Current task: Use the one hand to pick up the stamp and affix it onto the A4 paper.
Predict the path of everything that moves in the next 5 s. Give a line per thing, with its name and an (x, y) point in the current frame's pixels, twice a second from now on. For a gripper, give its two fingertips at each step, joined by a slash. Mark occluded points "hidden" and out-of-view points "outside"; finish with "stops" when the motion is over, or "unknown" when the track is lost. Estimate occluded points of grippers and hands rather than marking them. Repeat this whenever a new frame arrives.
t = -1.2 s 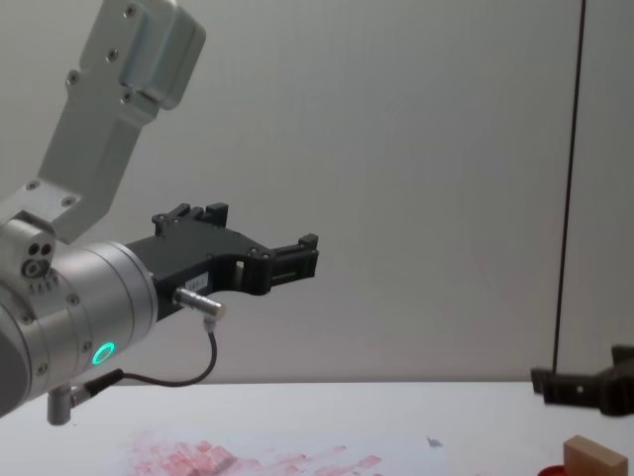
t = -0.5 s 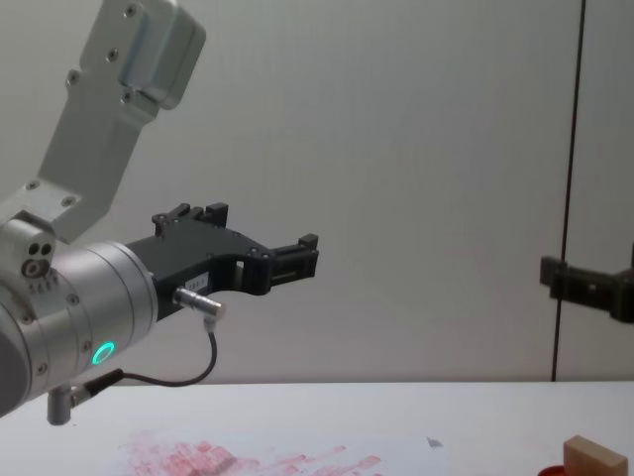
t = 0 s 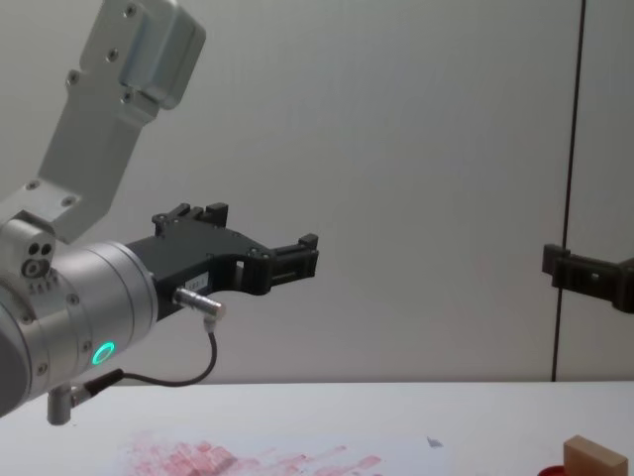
wooden block stamp: (595, 468) (595, 468) (595, 468) (595, 468) (595, 468) (595, 468) (595, 468) (598, 467) (600, 464) (571, 459) (504, 452)
right gripper: (549, 258)/(632, 243) (572, 297)/(632, 281) (595, 336)/(632, 319) (593, 378)/(632, 360) (573, 428)/(632, 406) (579, 461)/(632, 438) (575, 464)/(630, 439) (579, 463)/(622, 442) (586, 457)/(611, 444) (557, 451)/(582, 438) (492, 443)/(516, 430)

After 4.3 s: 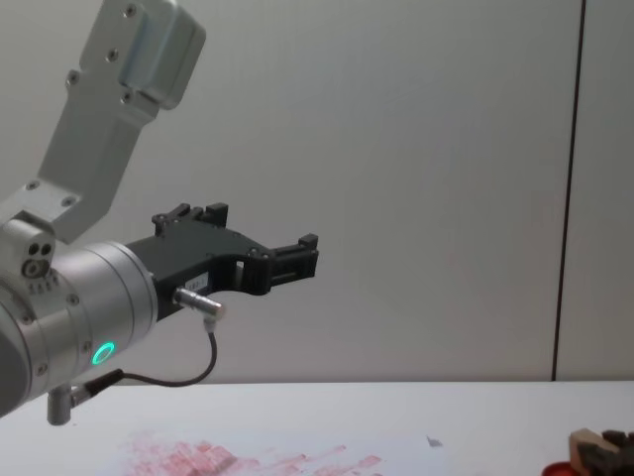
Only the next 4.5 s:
wooden block stamp: (598, 462) (531, 455) (463, 448) (423, 444) hidden (411, 451) (456, 417) (557, 408) (583, 425) (589, 450)
right gripper: (583, 454)/(608, 441) (518, 446)/(543, 433) (452, 438)/(477, 424) (413, 433)/(438, 419) outside (402, 445)/(427, 431) (448, 411)/(473, 399) (549, 400)/(573, 389) (573, 419)/(598, 407) (579, 445)/(603, 432)

